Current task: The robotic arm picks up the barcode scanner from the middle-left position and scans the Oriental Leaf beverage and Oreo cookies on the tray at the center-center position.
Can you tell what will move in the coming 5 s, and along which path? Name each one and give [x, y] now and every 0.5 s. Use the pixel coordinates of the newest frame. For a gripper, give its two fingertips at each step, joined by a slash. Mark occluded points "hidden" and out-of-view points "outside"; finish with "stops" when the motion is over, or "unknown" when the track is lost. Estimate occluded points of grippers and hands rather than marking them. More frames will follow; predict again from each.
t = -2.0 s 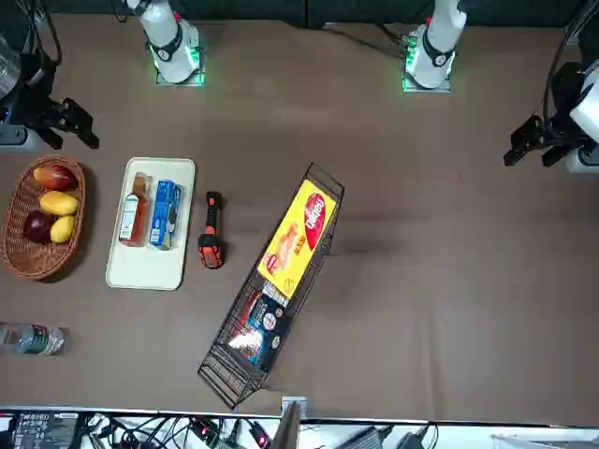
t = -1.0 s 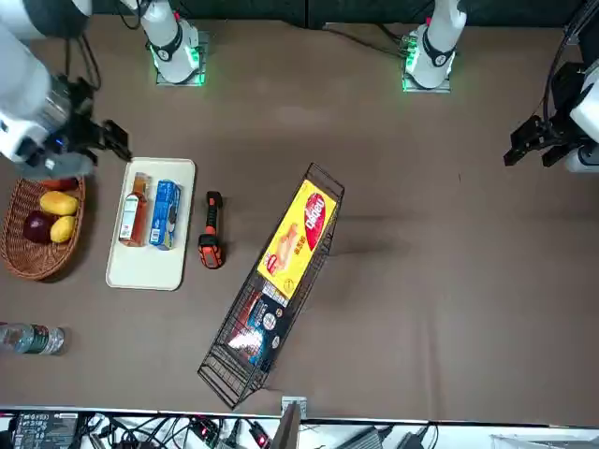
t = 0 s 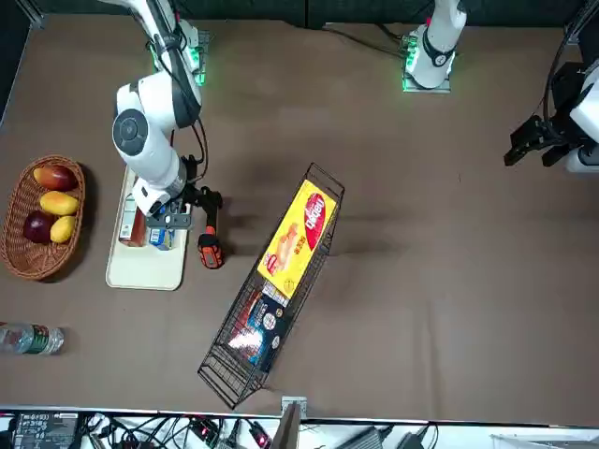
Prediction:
orange and black barcode scanner: [211, 233] [211, 233] [211, 233] [211, 233] [210, 234] [208, 234] [195, 230] [172, 221] [149, 215] [143, 210] [143, 210]
left gripper: [216, 209]/[192, 210] [218, 214]/[195, 215] [220, 221]/[199, 222] [221, 223]/[201, 223] [218, 224]/[204, 224] [216, 225]/[204, 224] [203, 219]/[190, 218] [178, 209]/[165, 208] [156, 203]/[142, 202] [149, 197]/[136, 196] [150, 197]/[137, 196]

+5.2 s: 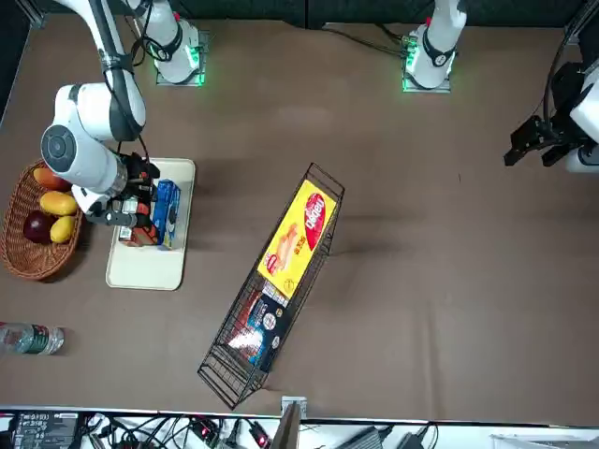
orange and black barcode scanner: [143, 210] [145, 212] [147, 210] [140, 209] [117, 205] [110, 204] [110, 204] [111, 204] [112, 205] [117, 210] [138, 215]
left gripper: [150, 197]/[137, 196] [152, 199]/[139, 198] [154, 198]/[141, 197] [146, 195]/[133, 194] [123, 191]/[109, 190] [116, 190]/[102, 189] [116, 191]/[102, 190] [117, 191]/[103, 190] [118, 192]/[104, 191] [123, 196]/[109, 195] [143, 201]/[129, 200]

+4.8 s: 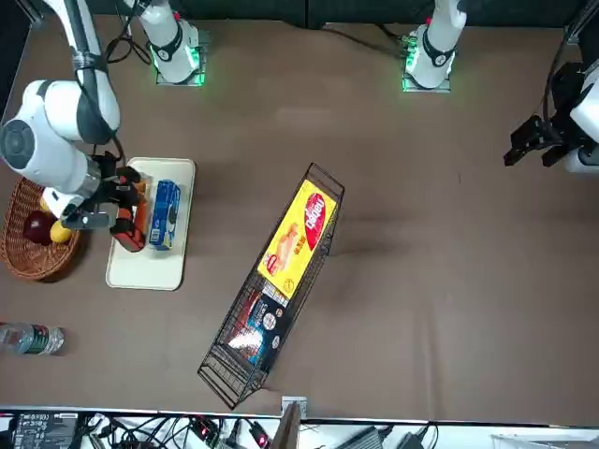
orange and black barcode scanner: [127, 215] [158, 215] [180, 221] [198, 225] [209, 226] [213, 227] stops
left gripper: [133, 201]/[119, 200] [163, 202]/[149, 201] [185, 208]/[171, 207] [205, 213]/[192, 212] [215, 216]/[203, 215] [219, 218]/[207, 217] [220, 219]/[208, 218] [222, 220]/[209, 219] [227, 221]/[209, 220] [229, 223]/[207, 222] [210, 227]/[185, 227]

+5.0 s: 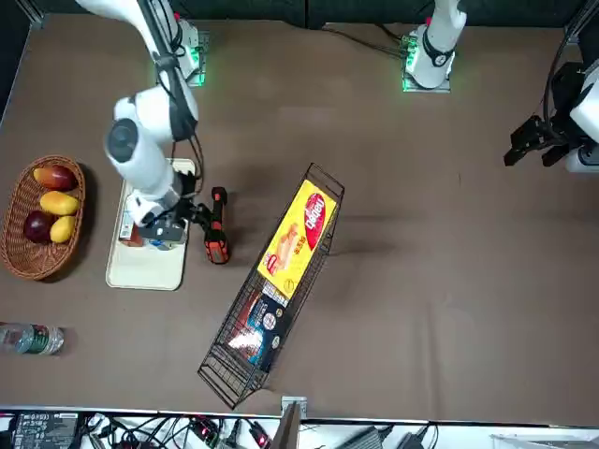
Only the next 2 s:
left gripper: [210, 227]/[185, 227] [166, 201]/[136, 202] [121, 175]/[87, 177] [94, 151]/[56, 152] [81, 136]/[41, 135]

